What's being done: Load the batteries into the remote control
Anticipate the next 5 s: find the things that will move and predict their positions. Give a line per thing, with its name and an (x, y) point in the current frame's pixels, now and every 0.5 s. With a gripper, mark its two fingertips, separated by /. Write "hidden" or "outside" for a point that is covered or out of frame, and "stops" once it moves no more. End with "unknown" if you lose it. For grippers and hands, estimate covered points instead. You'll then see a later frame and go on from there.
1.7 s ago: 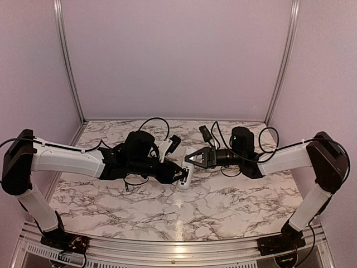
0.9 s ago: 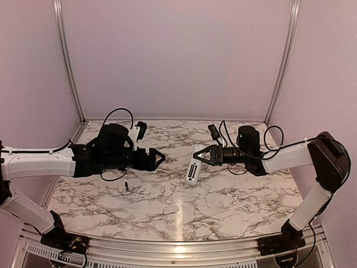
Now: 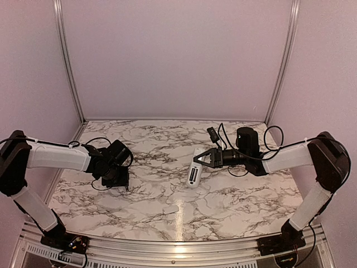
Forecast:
white remote control: (196, 168) (196, 169) (191, 169) (184, 170) (182, 169) (181, 167) (181, 164) (181, 165) (181, 166) (180, 175) (179, 183)
small dark battery: (127, 186) (127, 186) (145, 179) (167, 170) (178, 167) hidden hidden hidden (177, 172) (177, 180) (177, 187)
small dark battery: (195, 175) (195, 175) (189, 175) (182, 175) (180, 174) (179, 172) (179, 170) (179, 170) (179, 172) (180, 180) (179, 188)
robot's left gripper: (118, 183)/(127, 182) (125, 185)/(128, 184) (139, 172)/(140, 172) (172, 162)/(173, 163) (180, 168)/(182, 169) (179, 163)/(181, 164) (181, 163)/(182, 164) (180, 161)/(182, 163) (172, 157)/(183, 165) (166, 160)/(173, 175) (175, 180)/(175, 190)
robot's right gripper: (195, 159)/(195, 160) (195, 159)/(195, 160) (192, 160)/(192, 161) (181, 161)/(181, 163) (181, 157)/(181, 158) (181, 155)/(181, 156) (181, 153)/(181, 155) (181, 153)/(181, 155) (181, 154)/(181, 156) (180, 166)/(180, 167) (177, 171)/(177, 172)

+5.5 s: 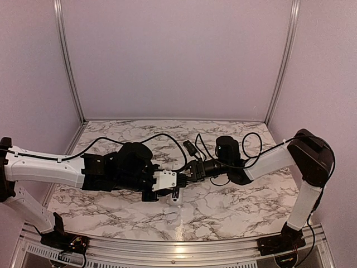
small dark battery: (175, 193) (174, 193) (173, 193) (174, 194) (175, 196) (176, 198) (177, 200) (178, 200) hidden hidden (175, 194)
small dark battery: (177, 193) (177, 193) (176, 193) (177, 194) (177, 196) (179, 198) (180, 200) (181, 200) hidden (178, 195) (178, 194)
robot's left gripper: (175, 184)/(175, 192) (175, 184)/(175, 191) (175, 183)/(175, 189) (174, 186)/(174, 191) (176, 188)/(176, 192) (177, 192)/(177, 194) (178, 193)/(177, 196) (178, 192)/(178, 195) (177, 190)/(177, 194) (172, 184)/(172, 190) (171, 183)/(172, 191)
robot's right gripper: (174, 175)/(175, 176) (173, 176)/(174, 177) (173, 177)/(173, 177) (173, 177)/(173, 178) (173, 179)/(174, 179) (174, 181)/(175, 182) (174, 183)/(175, 183) (176, 182)/(177, 183) (175, 181)/(177, 182) (174, 177)/(175, 178) (174, 177)/(175, 178)

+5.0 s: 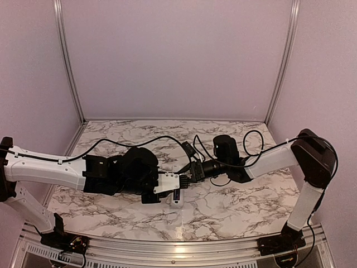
white remote control: (177, 188) (175, 187) (175, 187) (175, 187) (176, 188) (177, 184) (179, 174) (179, 170) (180, 161) stops
small dark battery: (175, 194) (173, 194) (173, 194) (174, 195) (174, 195) (175, 195) hidden (176, 178) (176, 171) stops
small dark battery: (178, 194) (176, 194) (176, 194) (177, 195) (178, 195) (178, 195) hidden (179, 178) (179, 171) stops
robot's left gripper: (171, 183)/(172, 191) (176, 187)/(176, 193) (177, 185)/(177, 191) (178, 185)/(178, 188) (179, 188)/(179, 190) (181, 195)/(181, 195) (179, 193)/(179, 198) (156, 142)/(171, 162) (170, 161)/(178, 168) (175, 164)/(179, 168) (177, 165)/(181, 167)
robot's right gripper: (174, 177)/(175, 178) (172, 177)/(173, 178) (172, 177)/(172, 178) (172, 179)/(173, 179) (172, 179)/(173, 179) (174, 171)/(175, 172) (174, 169)/(175, 169) (176, 160)/(177, 159) (177, 154)/(177, 153) stops

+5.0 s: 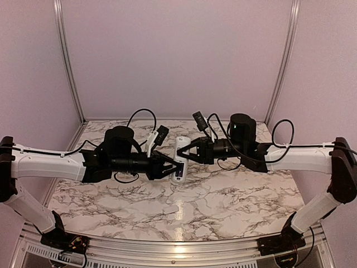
white remote control: (181, 159) (181, 158) (181, 158) (182, 158) (181, 159) (179, 163) (177, 173) (175, 180) (174, 183) stops
small dark battery: (178, 169) (177, 168) (178, 168) (178, 168) (177, 168) (175, 171) (174, 180) (173, 186) (172, 189) stops
small dark battery: (181, 170) (181, 169) (181, 169) (182, 168) (180, 168) (178, 172) (178, 180) (176, 186) (175, 189) stops
robot's left gripper: (178, 164)/(181, 167) (179, 164)/(182, 167) (178, 164)/(182, 166) (179, 164)/(182, 167) (177, 159)/(182, 163) (162, 145)/(171, 153) (163, 160)/(167, 174) (171, 178)/(172, 186) (173, 181)/(173, 188) (176, 180)/(176, 186) (178, 182)/(178, 187)
robot's right gripper: (177, 152)/(177, 151) (177, 151)/(177, 150) (177, 151)/(178, 150) (178, 151)/(178, 150) (179, 147)/(180, 146) (176, 153)/(176, 153) (175, 163)/(175, 164) (170, 170)/(171, 171) (169, 172)/(171, 173) (170, 174)/(171, 174) (170, 176)/(172, 177)

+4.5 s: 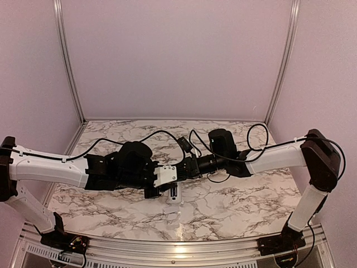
white remote control: (174, 184) (176, 184) (186, 168) (191, 161) (195, 159) (198, 170) (201, 180) (201, 191) (195, 199) stops
small dark battery: (172, 190) (174, 191) (182, 175) (185, 168) (189, 164) (192, 173) (195, 181) (195, 190) (189, 198) stops
small dark battery: (176, 190) (177, 191) (185, 176) (188, 168) (191, 165) (193, 172) (195, 180) (195, 188) (190, 196) stops
robot's left gripper: (175, 180)/(176, 186) (178, 182)/(178, 187) (168, 163)/(179, 188) (174, 161)/(192, 176) (185, 161)/(197, 170) (187, 163)/(195, 171) (190, 177)/(193, 188) (195, 187)/(195, 198) (188, 195)/(187, 205) (187, 191)/(185, 205) (166, 170)/(172, 189)
robot's right gripper: (169, 173)/(171, 174) (170, 176)/(172, 176) (182, 161)/(183, 162) (192, 147)/(194, 148) (192, 148)/(194, 149) (196, 146)/(199, 149) (221, 148)/(226, 152) (233, 165)/(237, 168) (229, 180)/(233, 182) (223, 185)/(226, 188) (211, 187)/(215, 189)

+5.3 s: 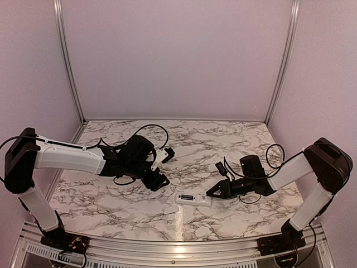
white battery cover: (170, 210) (170, 210) (170, 210) (170, 210) (170, 210) (170, 210) (170, 210) (170, 210) (172, 213) (167, 213) (175, 202)
robot's left gripper: (159, 172)/(169, 183) (169, 175)/(179, 184) (178, 182)/(187, 191) (179, 181)/(188, 192) (158, 172)/(171, 183) (156, 195)/(164, 208) (157, 206)/(164, 220) (160, 207)/(165, 220) (171, 211)/(173, 217) (164, 212)/(166, 218) (176, 195)/(178, 201)
robot's right gripper: (207, 194)/(210, 194) (206, 198)/(209, 198) (207, 200)/(210, 199) (210, 195)/(214, 194) (197, 211)/(200, 208) (197, 215)/(201, 213) (204, 205)/(207, 204) (204, 203)/(208, 201) (205, 196)/(209, 195) (211, 190)/(214, 189) (212, 189)/(216, 188)

